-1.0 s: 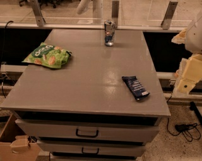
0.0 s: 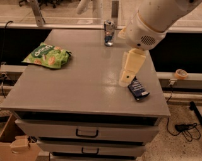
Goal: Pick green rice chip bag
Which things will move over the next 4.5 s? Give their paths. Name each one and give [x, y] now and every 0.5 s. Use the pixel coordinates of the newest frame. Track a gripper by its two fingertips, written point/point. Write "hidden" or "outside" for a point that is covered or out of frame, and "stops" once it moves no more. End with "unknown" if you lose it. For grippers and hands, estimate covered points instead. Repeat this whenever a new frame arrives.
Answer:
green rice chip bag: [48, 56] [48, 56] [48, 56] [48, 56] [48, 56] [48, 56] [47, 56] [48, 55] [53, 52] [57, 51]
robot gripper: [123, 85]/[119, 35] [120, 83]/[117, 34] [111, 77]/[112, 31] [90, 68]/[99, 32] [72, 64]/[86, 36] [64, 64]/[77, 41] [55, 64]/[68, 45] [51, 63]/[62, 49] [55, 62]/[62, 52] [61, 59]/[65, 51]

